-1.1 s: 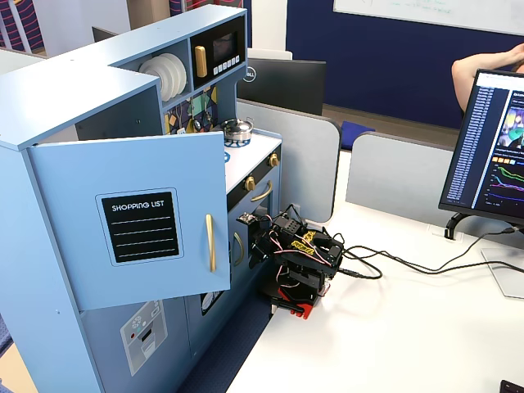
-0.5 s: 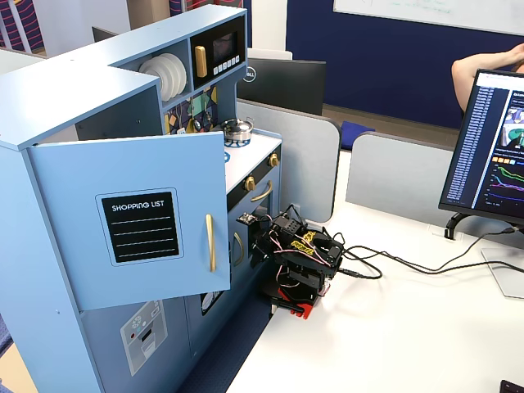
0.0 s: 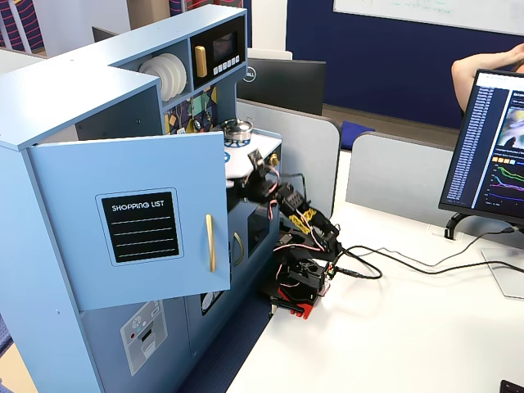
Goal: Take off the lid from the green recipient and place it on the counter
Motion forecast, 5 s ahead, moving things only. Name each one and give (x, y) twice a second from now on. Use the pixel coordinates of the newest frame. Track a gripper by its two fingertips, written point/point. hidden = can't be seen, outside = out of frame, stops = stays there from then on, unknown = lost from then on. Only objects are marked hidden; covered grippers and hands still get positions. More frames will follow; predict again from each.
green lid: hidden hidden hidden hidden (216, 120) (224, 138) (223, 154) (223, 162) stops
black robot gripper: (217, 199)/(217, 194) (210, 174)/(212, 165) (201, 166)/(204, 158) (211, 150)/(215, 144) (221, 134)/(227, 131) (232, 145)/(238, 142) (231, 157)/(237, 156) (229, 162)/(240, 160) (234, 179)/(245, 174) (240, 228)/(245, 220) (240, 267)/(244, 259)

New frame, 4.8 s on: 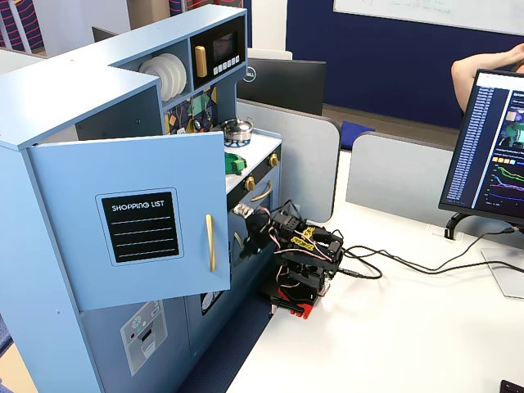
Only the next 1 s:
black robot gripper: (234, 265)/(241, 255) (250, 270)/(249, 266) (250, 270)/(249, 266)

